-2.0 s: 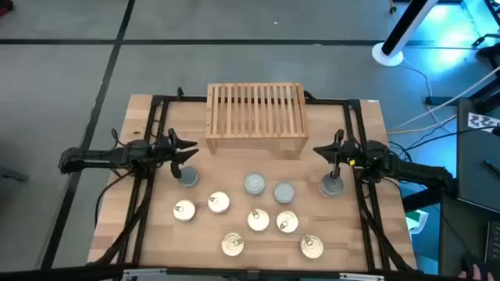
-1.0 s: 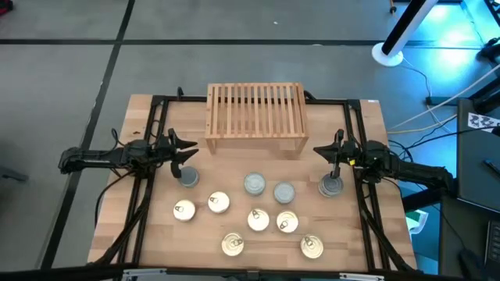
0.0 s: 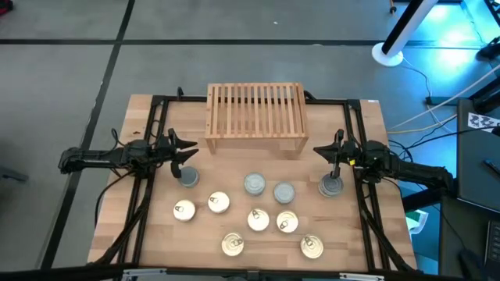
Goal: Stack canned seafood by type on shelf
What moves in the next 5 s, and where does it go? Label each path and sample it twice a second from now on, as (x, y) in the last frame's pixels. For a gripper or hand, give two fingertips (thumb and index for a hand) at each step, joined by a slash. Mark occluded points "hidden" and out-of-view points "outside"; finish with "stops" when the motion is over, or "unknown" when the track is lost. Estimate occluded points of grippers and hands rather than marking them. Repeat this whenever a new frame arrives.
robot's left gripper: (198, 145)/(199, 151) (198, 145)/(199, 150) (198, 144)/(199, 150) (198, 142)/(198, 147) (211, 141)/(211, 146) (231, 150)/(232, 154) (244, 149)/(246, 153) (243, 164)/(246, 168) (242, 178)/(246, 180) (242, 182)/(246, 184) (242, 183)/(246, 184)
robot's right gripper: (313, 150)/(313, 149) (313, 150)/(313, 149) (313, 150)/(313, 149) (312, 154)/(314, 144) (317, 150)/(318, 140) (321, 152)/(319, 142) (313, 150)/(312, 140) (298, 163)/(296, 155) (290, 168)/(291, 163) (285, 181)/(287, 175) (281, 181)/(283, 175)

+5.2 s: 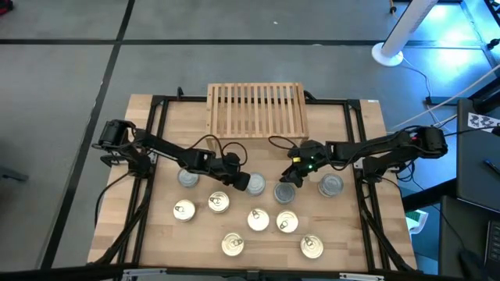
robot's right gripper: (280, 181)/(282, 175) (278, 180)/(280, 174) (278, 180)/(280, 174) (276, 189)/(273, 178) (275, 185)/(271, 174) (275, 193)/(271, 184) (270, 195)/(266, 187) (267, 194)/(262, 187) (266, 193)/(261, 187) (263, 190)/(258, 185) (262, 190)/(257, 185)

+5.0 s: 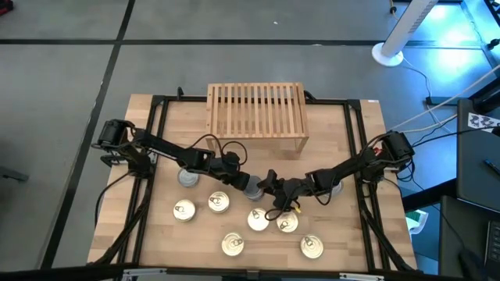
silver can: (253, 187) (253, 187) (253, 187) (256, 183) (264, 166) (276, 139) (284, 107) (286, 96) stops
robot's left gripper: (243, 183)/(243, 183) (245, 183)/(245, 183) (244, 183)/(244, 183) (244, 183)/(244, 183) (243, 179)/(243, 179) (254, 167)/(254, 167) (259, 122)/(259, 122) (280, 99)/(280, 99) (287, 93)/(287, 93) (284, 99)/(284, 99) (289, 108)/(289, 108)
robot's right gripper: (262, 190)/(257, 185) (261, 189)/(258, 186) (261, 189)/(258, 185) (263, 188)/(261, 185) (268, 174)/(268, 170) (283, 146)/(284, 140) (287, 114)/(288, 108) (293, 102)/(294, 95) (290, 105)/(290, 98) stops

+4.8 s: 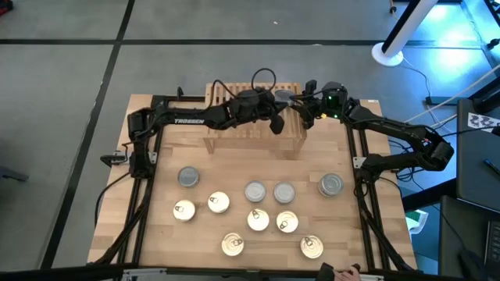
human hand: (334, 271)/(350, 268) (333, 271)/(349, 267) (330, 272)/(345, 268) (327, 273)/(342, 269) (330, 273)/(341, 268) (335, 274)/(341, 267) (341, 274)/(341, 266) (348, 275)/(350, 265) (352, 277)/(353, 268) outside outside
robot's left gripper: (288, 105)/(288, 105) (289, 108)/(289, 108) (283, 106)/(283, 106) (283, 106)/(283, 106) (281, 108)/(281, 108) (281, 109)/(281, 109) (280, 109)/(280, 109) (281, 110)/(281, 110) (282, 119)/(282, 119) (275, 155)/(275, 156) (266, 180)/(266, 180)
robot's right gripper: (290, 105)/(290, 98) (290, 105)/(290, 99) (290, 106)/(289, 99) (287, 110)/(286, 102) (288, 108)/(287, 100) (289, 108)/(289, 96) (293, 102)/(294, 91) (300, 96)/(301, 85) (303, 88)/(306, 77) (289, 105)/(290, 94) (287, 147)/(285, 137)

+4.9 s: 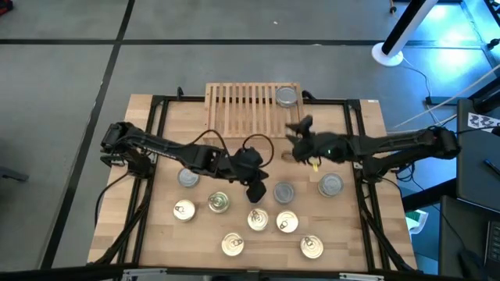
robot's left gripper: (267, 177)/(267, 177) (249, 179)/(252, 183) (239, 180)/(244, 183) (239, 186)/(244, 188) (240, 185)/(245, 187) (243, 189)/(248, 191) (245, 190)/(247, 192) (246, 191)/(246, 191) (248, 189)/(248, 189) stops
robot's right gripper: (286, 137)/(285, 127) (290, 182)/(286, 172) (290, 207)/(282, 198) (284, 211)/(276, 202) (279, 206)/(272, 200) (274, 204)/(267, 199) (270, 197)/(263, 191) (271, 198)/(263, 192) stops

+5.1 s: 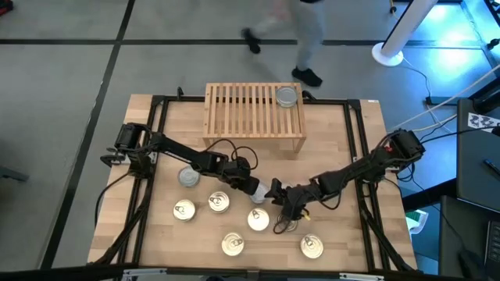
silver can: (259, 193) (259, 194) (259, 194) (260, 194) (262, 194) (265, 195) (266, 195) (268, 195) (271, 193) (280, 177) (294, 144)
robot's left gripper: (250, 188)/(250, 188) (250, 189)/(250, 189) (251, 188)/(251, 188) (251, 188)/(251, 188) (252, 188)/(252, 188) (257, 189)/(257, 189) (260, 189)/(260, 189) (261, 189)/(261, 189) (262, 189)/(264, 190) (262, 187)/(263, 188) (270, 167)/(270, 169)
robot's right gripper: (272, 203)/(265, 197) (273, 202)/(266, 196) (273, 201)/(266, 196) (273, 200)/(266, 195) (274, 202)/(268, 198) (276, 202)/(270, 198) (276, 203)/(271, 198) (275, 198)/(272, 195) (275, 194)/(273, 191) (282, 180)/(281, 177) (297, 149)/(297, 144)

